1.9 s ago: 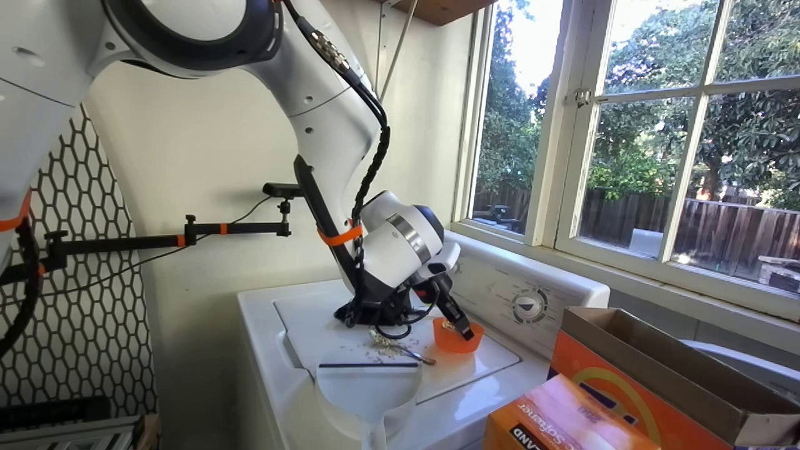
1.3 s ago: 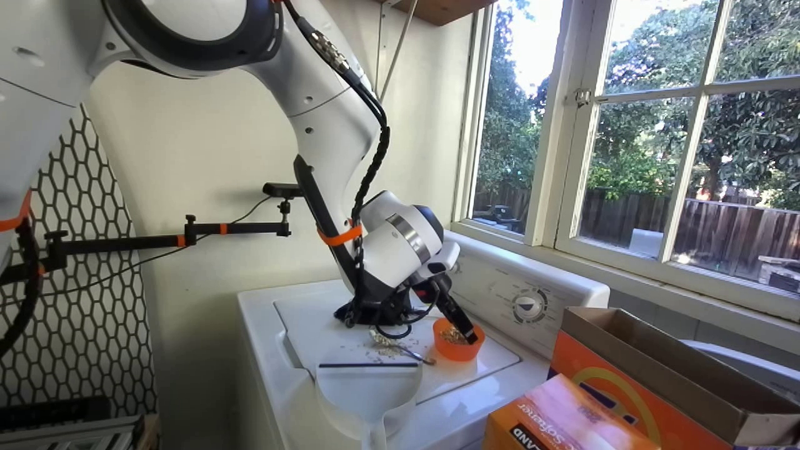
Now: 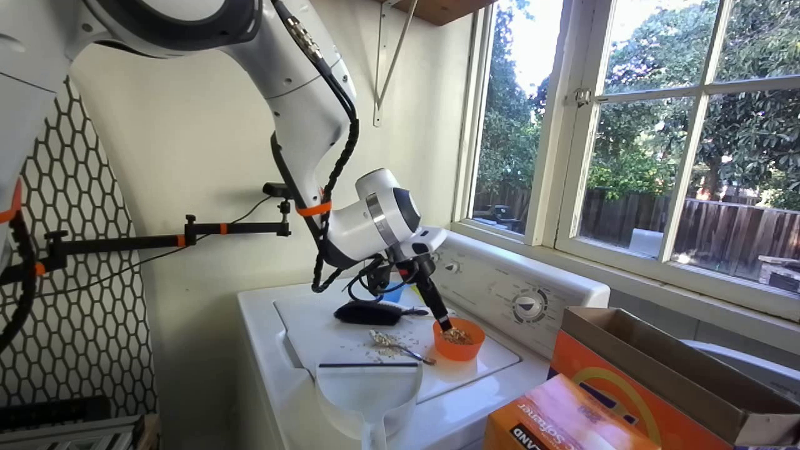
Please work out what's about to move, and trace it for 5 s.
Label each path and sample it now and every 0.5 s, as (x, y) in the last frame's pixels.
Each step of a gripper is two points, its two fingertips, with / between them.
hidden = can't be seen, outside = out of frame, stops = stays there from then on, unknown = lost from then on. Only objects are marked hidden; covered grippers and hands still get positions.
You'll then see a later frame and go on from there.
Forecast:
metal spoon: (404, 350) (404, 350) (404, 350) (404, 350) (404, 350) (404, 349) (405, 348) (406, 346) (407, 343) (408, 336) (409, 329)
gripper: (449, 328)/(438, 311) (431, 331)/(430, 311) (406, 348)/(412, 326) (398, 359)/(406, 337) (396, 362)/(406, 340) (398, 358)/(406, 339) (402, 352)/(405, 347) (404, 350)/(405, 348) (408, 346)/(408, 344) (410, 337)/(410, 335) (411, 331)/(412, 329)

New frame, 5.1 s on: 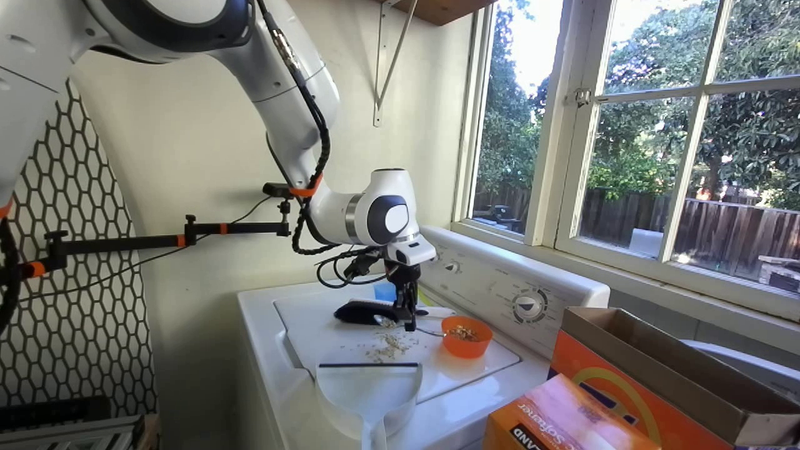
metal spoon: (409, 328) (413, 323) (423, 323) (435, 324) (449, 323) (464, 323) (476, 326) (482, 324) (486, 321) (487, 317) (490, 311)
gripper: (411, 330)/(412, 328) (414, 325)/(415, 323) (425, 325)/(426, 323) (436, 326)/(437, 324) (451, 326)/(452, 324) (465, 326)/(466, 324) (477, 329)/(478, 327) (484, 327)/(485, 325) (488, 323)/(489, 321) (490, 318)/(491, 316) (493, 313)/(494, 311)

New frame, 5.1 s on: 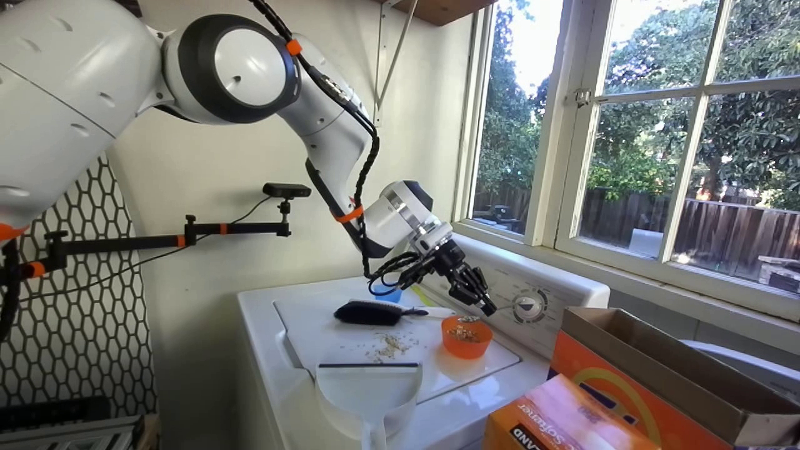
metal spoon: (490, 310) (493, 305) (496, 299) (497, 295) (498, 288) (496, 286) (482, 290) (467, 295) (449, 307) (432, 323) (435, 339)
gripper: (493, 312)/(494, 311) (497, 308)/(498, 307) (500, 300)/(501, 299) (501, 293)/(502, 291) (502, 287)/(503, 286) (500, 286)/(501, 285) (492, 288)/(493, 286) (473, 295)/(474, 294) (450, 306)/(451, 304) (433, 325)/(435, 323) (436, 341)/(438, 339)

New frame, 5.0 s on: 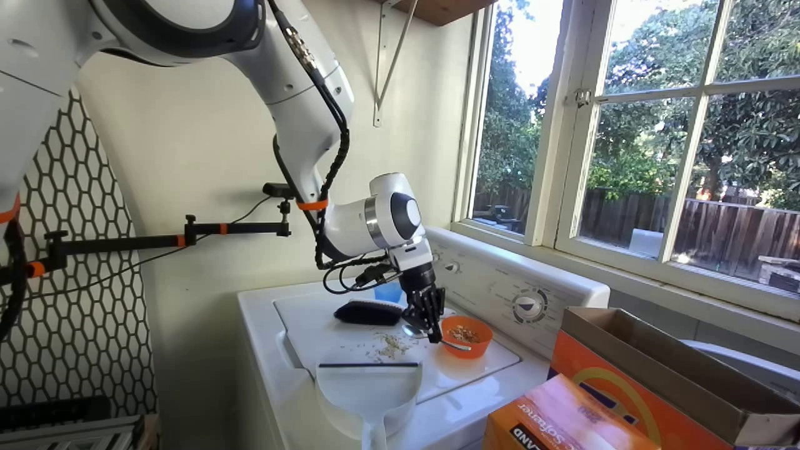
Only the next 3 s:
metal spoon: (435, 339) (437, 350) (438, 355) stops
gripper: (436, 341)/(438, 339) (438, 353)/(440, 350) (438, 357)/(440, 354) (434, 359)/(445, 347) (427, 354)/(447, 331) (422, 346)/(439, 324) (414, 332)/(427, 311)

